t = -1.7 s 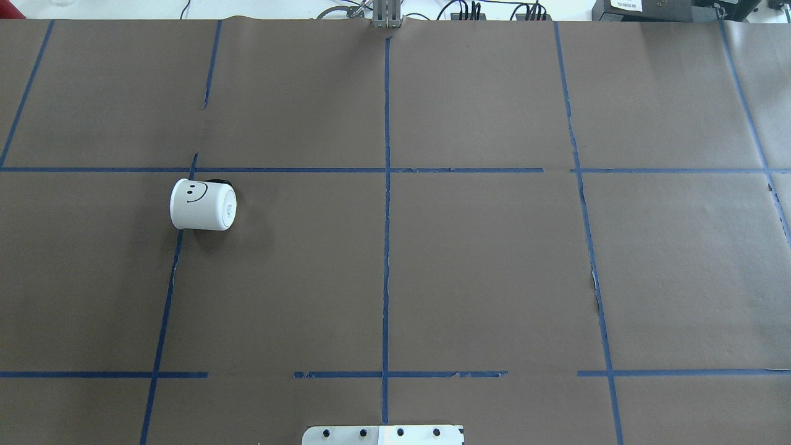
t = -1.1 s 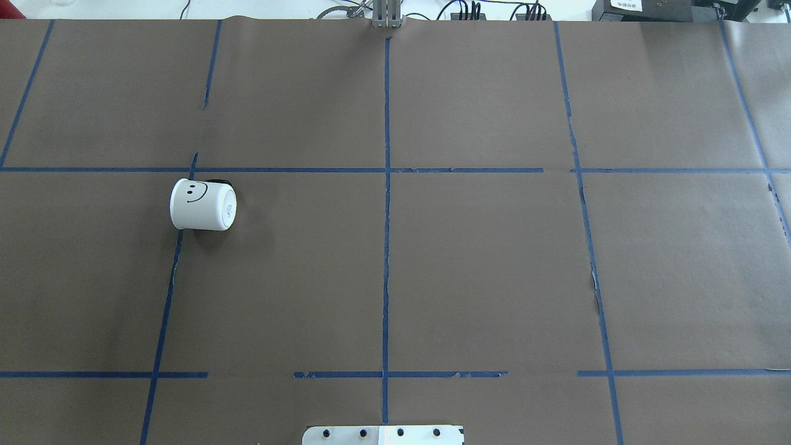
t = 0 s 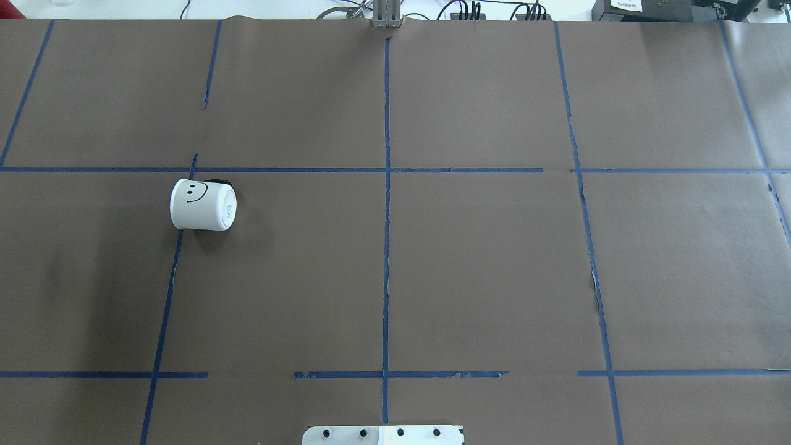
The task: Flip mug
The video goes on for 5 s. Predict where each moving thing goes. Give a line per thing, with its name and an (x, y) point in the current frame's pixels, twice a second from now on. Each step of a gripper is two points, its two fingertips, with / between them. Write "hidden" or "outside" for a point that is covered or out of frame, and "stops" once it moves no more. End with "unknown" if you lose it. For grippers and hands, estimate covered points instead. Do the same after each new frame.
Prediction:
white smiley mug: (203, 204) (203, 204) (203, 204) (203, 204) (203, 204) (203, 204) (207, 203) (220, 197) (269, 166) (332, 159) (378, 183)
robot's left gripper: outside outside/(20, 184) (66, 191)/(84, 173) (152, 192)/(161, 169) (171, 198)/(178, 178) (191, 202)/(196, 188) (203, 199)/(204, 195) (210, 188)/(210, 186) (263, 152)/(263, 150) (353, 126)/(355, 124) (402, 167)/(405, 165)

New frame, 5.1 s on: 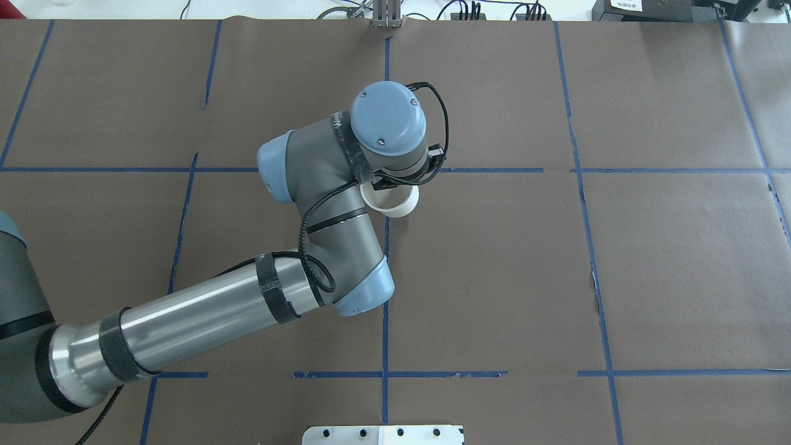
white smiley mug: (391, 190) (387, 200) (384, 208) stops
robot's left gripper: (407, 179)/(410, 177) (405, 191)/(408, 190) (402, 203)/(405, 202) (398, 208)/(403, 207) (389, 205)/(418, 198) (366, 167)/(416, 158) (238, 104)/(297, 100) (17, 15)/(83, 32) outside outside outside

